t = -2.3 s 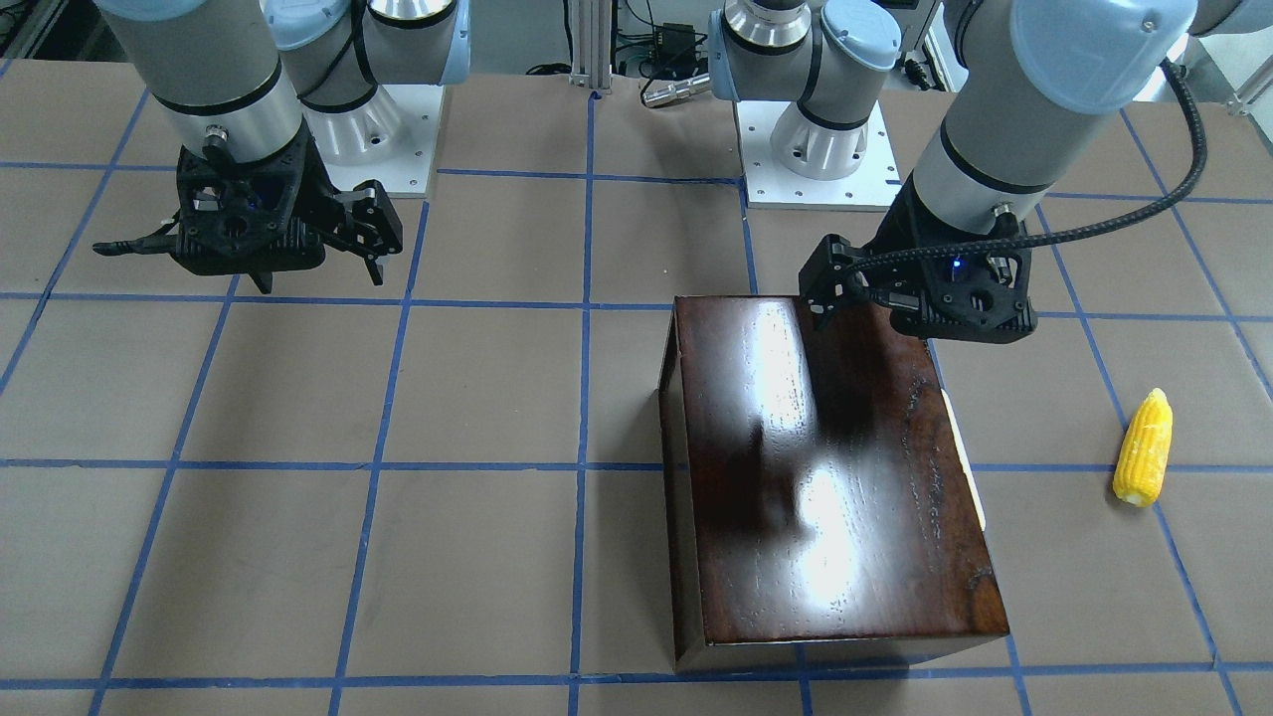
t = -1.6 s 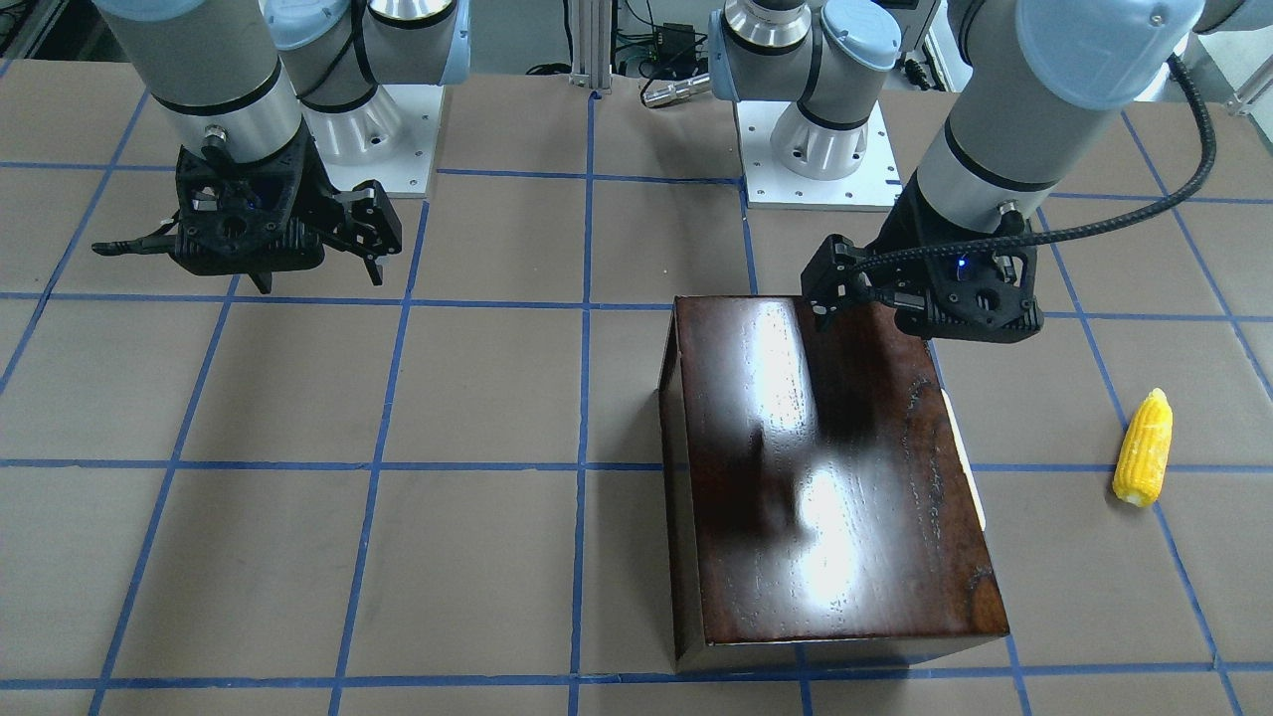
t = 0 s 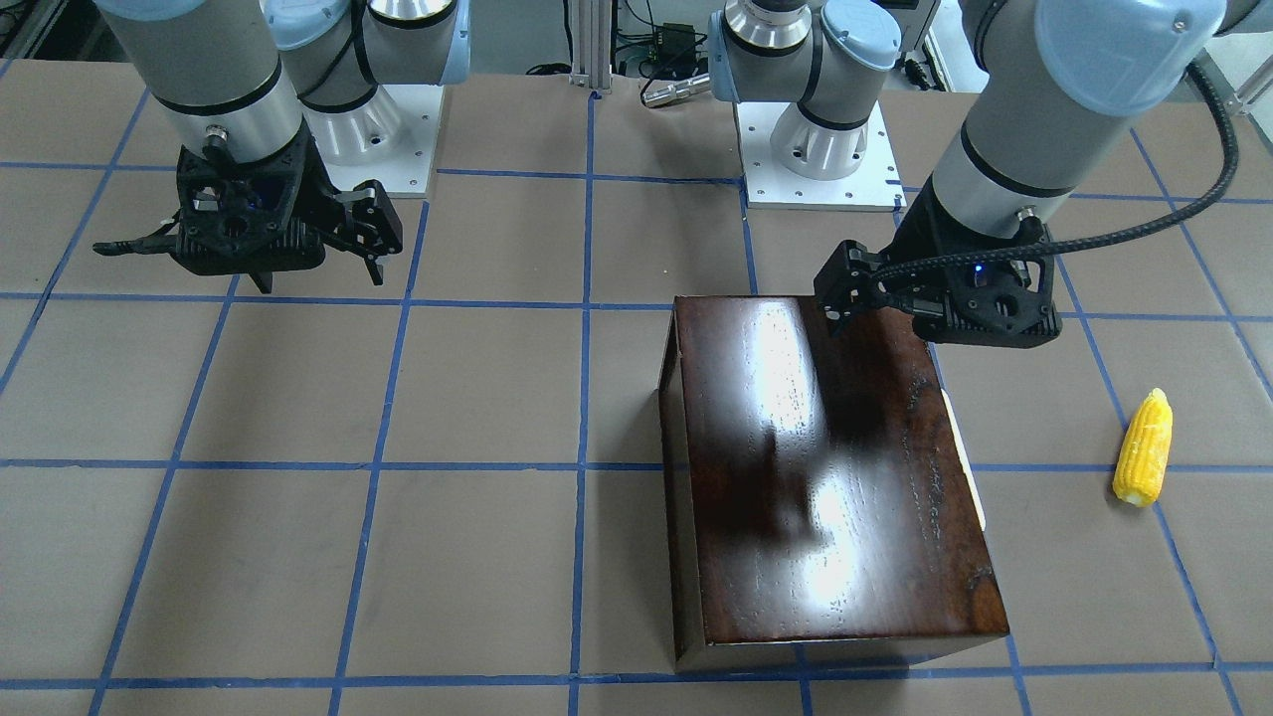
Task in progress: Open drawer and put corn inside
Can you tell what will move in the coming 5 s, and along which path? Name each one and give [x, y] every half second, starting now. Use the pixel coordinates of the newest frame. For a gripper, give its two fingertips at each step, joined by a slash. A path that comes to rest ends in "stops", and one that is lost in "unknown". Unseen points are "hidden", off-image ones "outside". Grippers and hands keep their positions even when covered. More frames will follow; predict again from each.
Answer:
robot's left gripper: [931, 336]/[836, 331] [998, 337]/[906, 341] [1102, 354]/[1011, 353] [1154, 383]/[1066, 369] [1137, 423]/[1058, 402] [1112, 439]/[1039, 424] [1069, 459]/[1001, 446] [1034, 472]/[968, 458] [1025, 480]/[960, 466] [1019, 484]/[956, 470] [1012, 488]/[950, 474]

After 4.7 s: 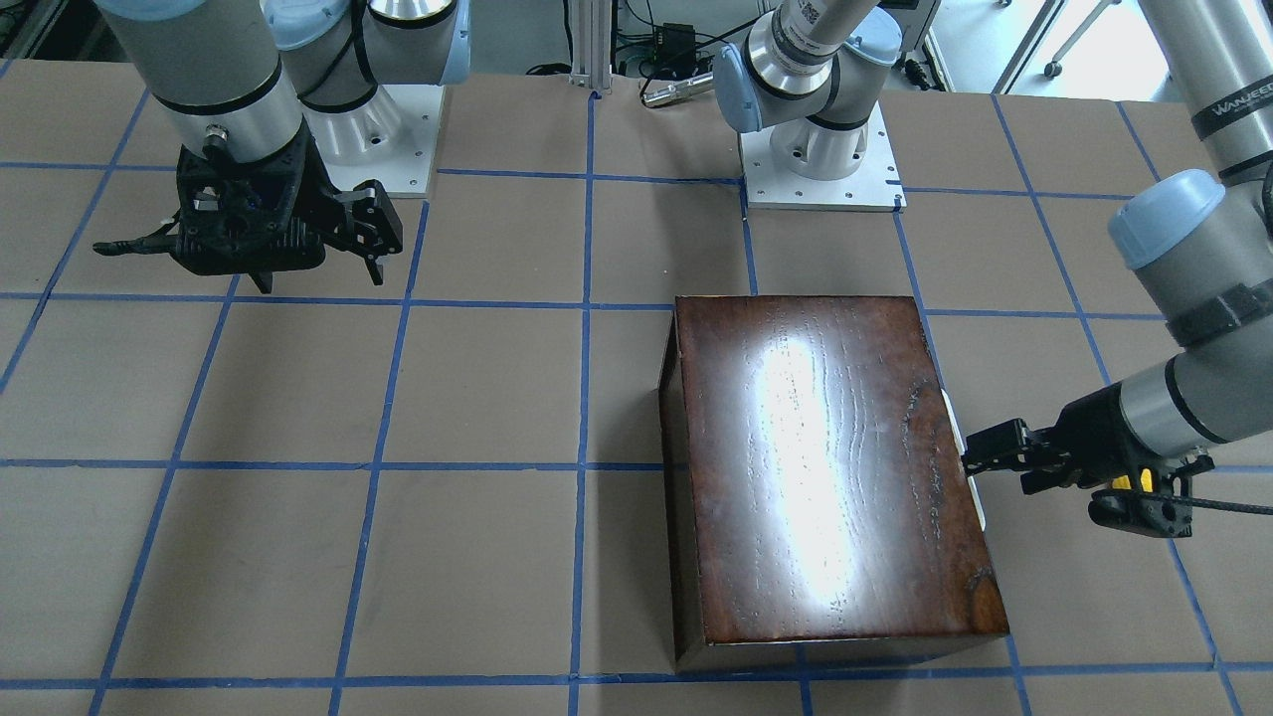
wooden drawer with white handle: [835, 471] [838, 471] [841, 471] [846, 471] [862, 471] [877, 471] [893, 471] [909, 471] [926, 471] [956, 471] [964, 471]
robot's left gripper: [1018, 485]/[954, 471] [1010, 490]/[948, 476] [1018, 497]/[955, 482] [1028, 501]/[965, 485] [1041, 503]/[978, 486] [1054, 502]/[991, 485] [1070, 501]/[1007, 483] [1091, 505]/[1027, 487] [1107, 507]/[1043, 487] [1136, 507]/[1072, 487] [1147, 509]/[1081, 489]

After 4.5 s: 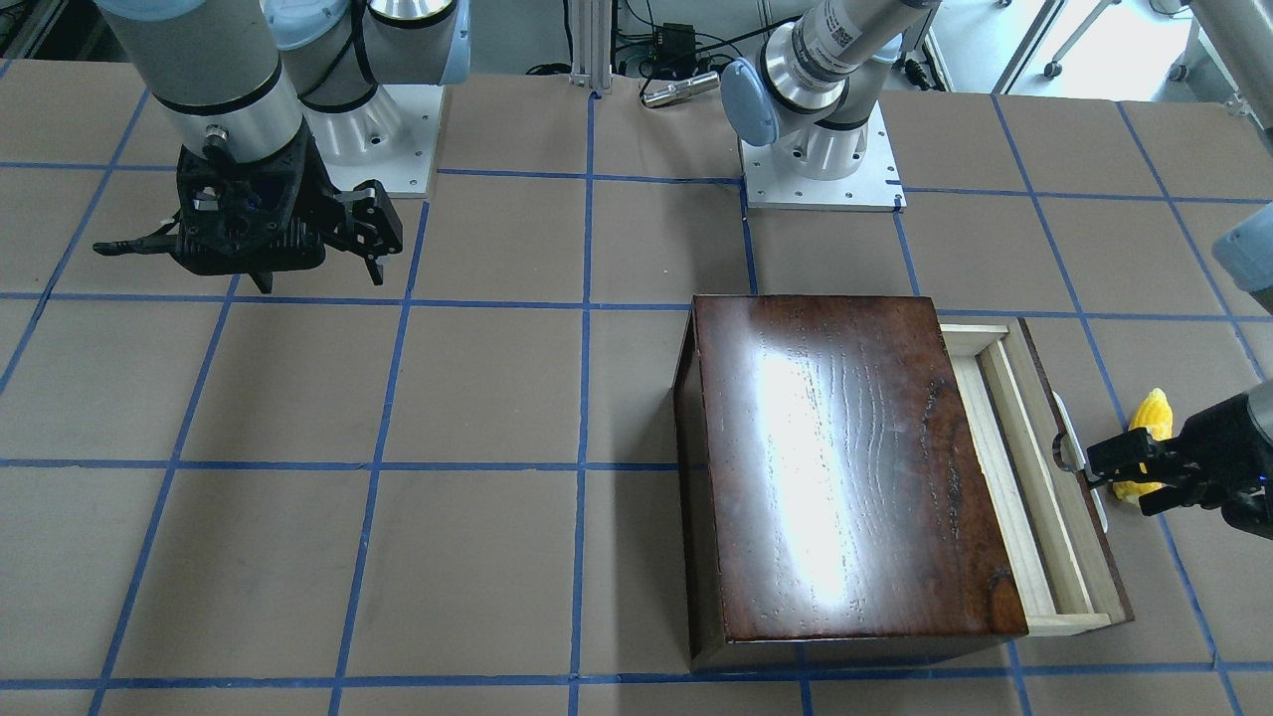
robot's left gripper: [1137, 507]/[1072, 487] [1147, 509]/[1082, 489] [1159, 509]/[1092, 488] [1169, 505]/[1102, 485] [1184, 496]/[1114, 477] [1225, 465]/[1149, 442] [1251, 451]/[1173, 412] [1258, 455]/[1180, 413] [1235, 464]/[1158, 421] [1218, 461]/[1147, 418] [1193, 470]/[1127, 427]

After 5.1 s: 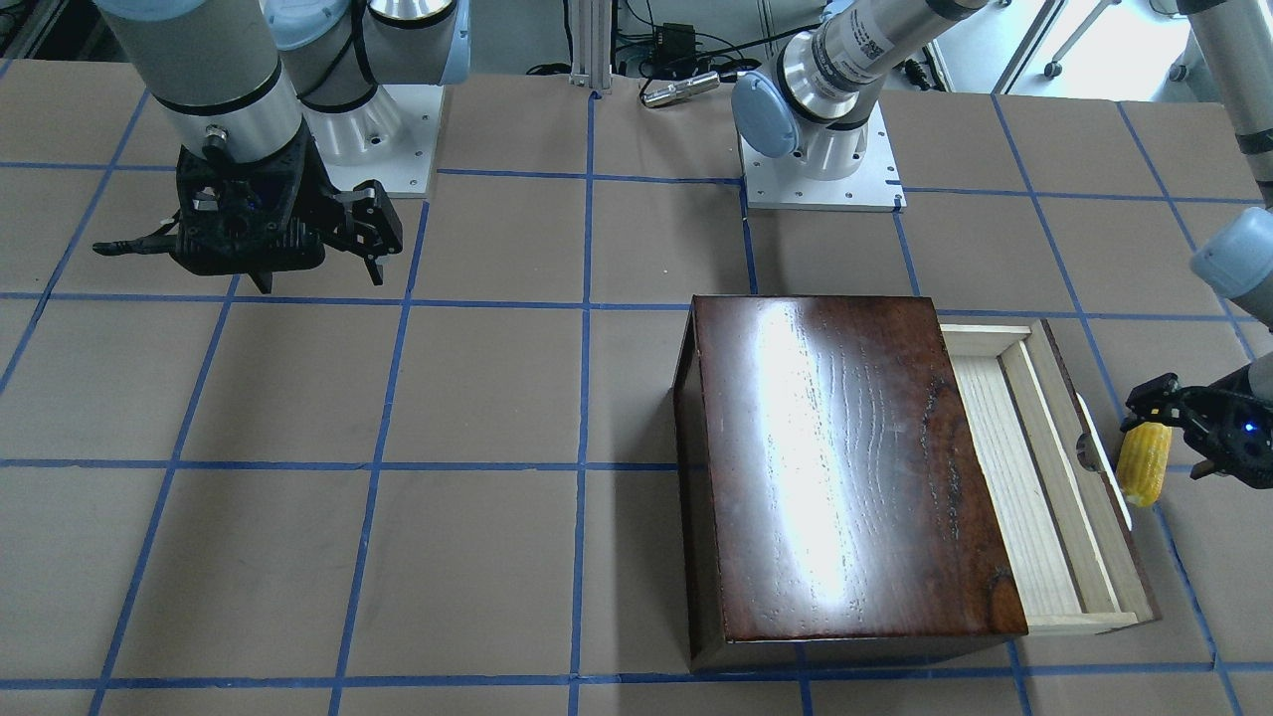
yellow corn cob: [1142, 447] [1145, 449] [1149, 450] [1159, 449] [1199, 438] [1240, 427] [1177, 427] [1105, 429] [1055, 437] [1042, 456] [1030, 474]
robot's left gripper: [1189, 471]/[1124, 429] [1175, 480]/[1116, 439] [1155, 476]/[1119, 451] [1173, 477]/[1143, 457] [1229, 476]/[1193, 458] [1250, 456]/[1225, 446] [1214, 444]/[1188, 436] [1108, 450]/[1083, 445] [1060, 467]/[1038, 464] [1048, 493]/[1029, 490] [1042, 499]/[1010, 495]

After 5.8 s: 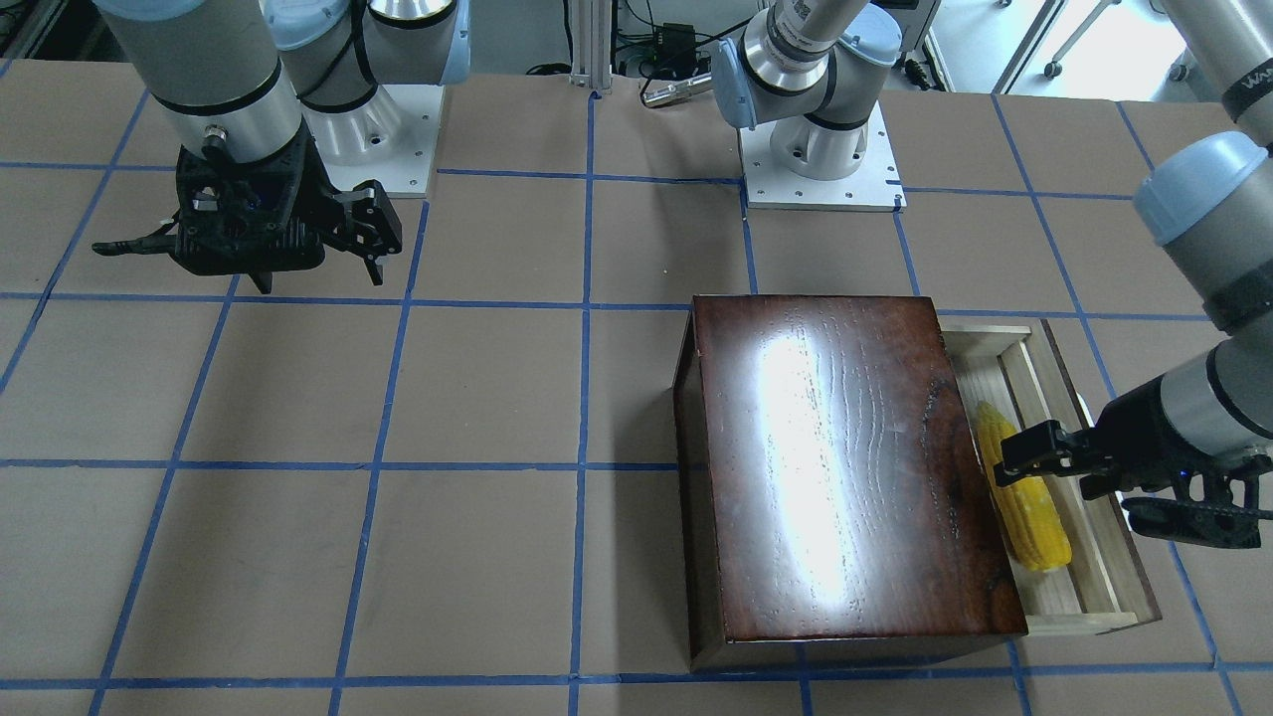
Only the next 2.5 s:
robot's left gripper: [1077, 490]/[998, 477] [1089, 447]/[999, 438] [1047, 403]/[948, 392] [969, 374]/[871, 362] [909, 355]/[814, 345] [907, 343]/[810, 334]

